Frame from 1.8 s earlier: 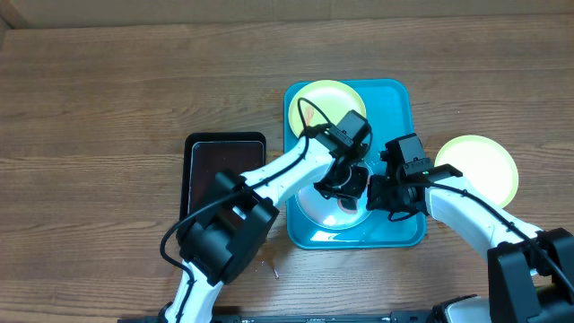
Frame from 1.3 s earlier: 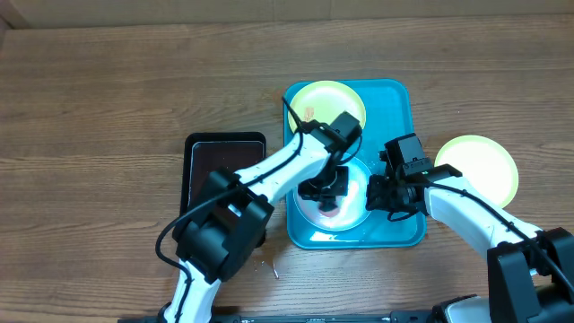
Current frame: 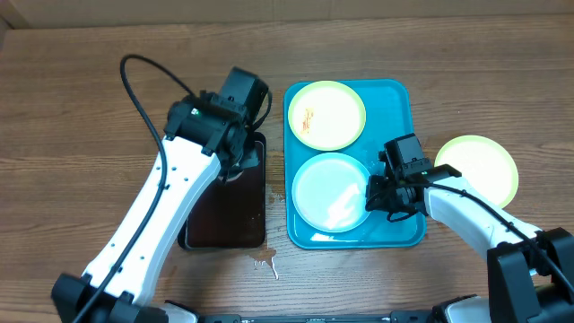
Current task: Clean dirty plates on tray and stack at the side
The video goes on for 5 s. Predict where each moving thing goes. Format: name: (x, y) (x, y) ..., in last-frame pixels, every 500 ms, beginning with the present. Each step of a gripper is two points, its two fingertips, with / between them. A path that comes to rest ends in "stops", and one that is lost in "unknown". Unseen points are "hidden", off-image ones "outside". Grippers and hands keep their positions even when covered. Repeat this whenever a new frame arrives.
light blue plate: (332, 192) (333, 194) (338, 172) (288, 171) (239, 171) (234, 168) (236, 165) (237, 165) (236, 166) (247, 144) (381, 107)
green and pink sponge: (233, 166) (225, 209) (222, 205) hidden hidden (222, 205) stops
robot's left gripper: (225, 162)/(226, 162) (209, 203)/(226, 198) (181, 185)/(210, 174) (112, 153)/(164, 124) (110, 165)/(164, 137) (114, 162)/(167, 135) (117, 160)/(169, 133) (119, 159)/(170, 132) (125, 163)/(176, 137) (103, 188)/(162, 162) (95, 193)/(155, 166)
robot's right gripper: (377, 198)/(378, 198) (379, 200)/(379, 200) (382, 167)/(382, 167) (303, 138)/(303, 138) (278, 160)/(278, 160) (274, 163)/(274, 163) (274, 160)/(274, 160) (275, 159)/(275, 159) (275, 159)/(275, 159) (276, 156)/(276, 156) (440, 104)/(440, 104)

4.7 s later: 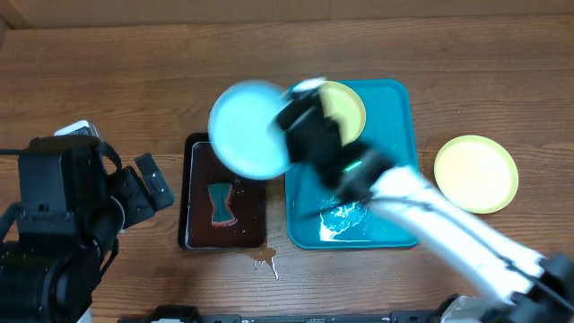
light blue plate: (254, 129) (466, 92) (474, 148) (474, 167) (476, 173) stops
yellow plate: (326, 115) (326, 115) (326, 115) (326, 115) (326, 115) (326, 115) (330, 117) (340, 123) (335, 166) (337, 182) (339, 183)
robot's left gripper: (93, 197)/(154, 169) (97, 191)/(157, 164) (104, 187)/(163, 162) (104, 192)/(163, 167) (105, 187)/(162, 160) (105, 188)/(162, 159) (105, 189)/(162, 159) (109, 188)/(166, 161) (127, 182)/(183, 159) (143, 186)/(197, 168) (185, 199)/(221, 189)
robot's right gripper: (310, 126)/(310, 126) (504, 129)/(504, 129) (497, 184)/(497, 184) (500, 194)/(507, 203) (435, 124)/(450, 131) (364, 107)/(384, 105) (370, 120)/(370, 120) (381, 128)/(381, 128) (389, 167)/(389, 167) (383, 185)/(391, 185) (380, 161)/(394, 161)

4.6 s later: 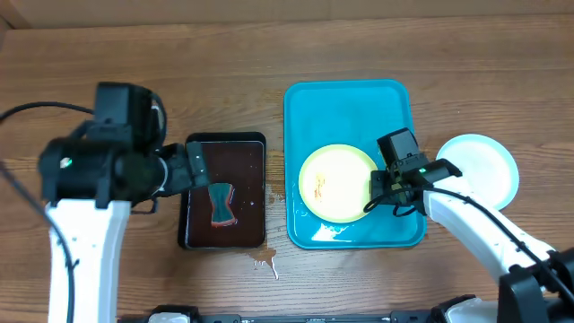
green and pink sponge: (222, 205) (222, 206) (221, 207) (217, 203) (211, 183) (212, 177) (212, 171) (226, 160) (261, 149) (297, 171) (315, 183)
robot's left gripper: (151, 187)/(202, 170) (193, 203)/(224, 195) (217, 206)/(218, 205) (212, 197)/(212, 197) (207, 179)/(208, 179) (207, 180)/(207, 180) (204, 165)/(204, 165) (213, 162)/(213, 162) (285, 129)/(285, 129) (330, 172)/(330, 172) (308, 176)/(308, 176)
robot's right gripper: (384, 188)/(394, 188) (379, 164)/(392, 164) (376, 171)/(390, 171) (405, 160)/(421, 163) (393, 176)/(408, 179) (374, 180)/(388, 181) stops

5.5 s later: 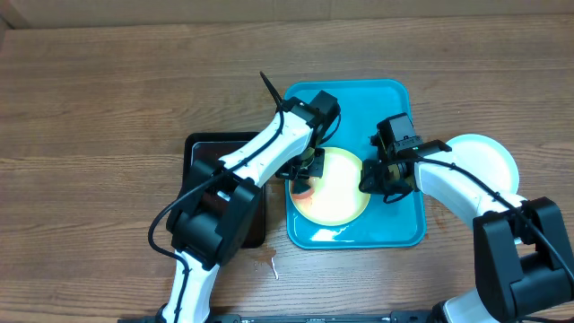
green and pink sponge: (303, 182) (311, 181) (323, 193) (306, 188) (307, 174) (330, 169) (349, 187) (327, 200) (296, 179) (218, 162) (228, 188)
robot's left gripper: (297, 178)/(297, 178) (334, 171)/(334, 171) (325, 191)/(326, 191) (295, 186)/(295, 186) (301, 170)/(302, 170) (336, 164)/(336, 164) (354, 184)/(354, 184) (322, 197)/(322, 197) (292, 174)/(292, 174) (210, 155)/(210, 155) (223, 194)/(223, 194)

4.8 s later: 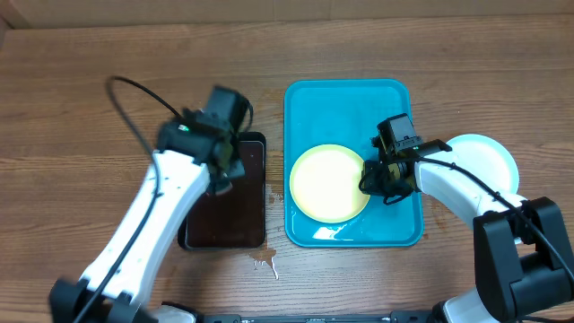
yellow plate: (330, 183) (331, 182) (319, 175) (243, 169) (225, 166) (224, 165) (226, 163) (228, 162) (229, 161) (227, 158) (301, 99)
green and pink sponge: (221, 179) (235, 197) (233, 193) (233, 193) hidden hidden hidden hidden hidden hidden (233, 193)
robot's left gripper: (213, 173)/(213, 173) (224, 193)/(231, 191) (154, 155)/(196, 135) (87, 162)/(142, 126) (77, 178)/(134, 140) (82, 170)/(138, 133) (87, 151)/(142, 115) (59, 198)/(119, 157) (41, 219)/(103, 174) stops
robot's right gripper: (374, 186)/(375, 186) (375, 186)/(375, 186) (373, 161)/(374, 161) (282, 143)/(282, 143) (271, 152)/(272, 152) (265, 159)/(265, 159) (268, 156)/(268, 156) (270, 155)/(270, 155) (270, 155)/(270, 155) (269, 154)/(269, 154) (325, 116)/(325, 116)

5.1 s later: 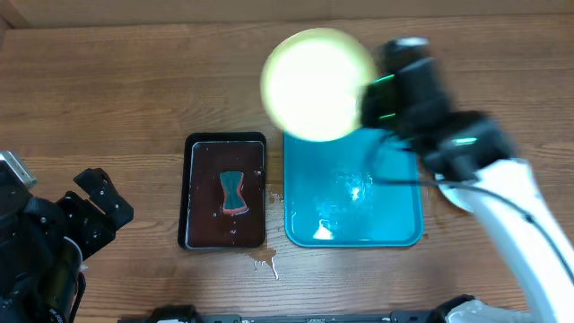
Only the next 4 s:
yellow plate: (320, 84) (487, 107) (485, 165) (476, 173) stops
robot's right gripper: (376, 97)/(376, 97) (536, 145)/(536, 145) (509, 191)/(515, 201) (463, 145)/(481, 161) (375, 182)/(413, 174) (404, 137)/(454, 129) (406, 185)/(452, 176) (405, 184)/(450, 173) (402, 187)/(446, 179)

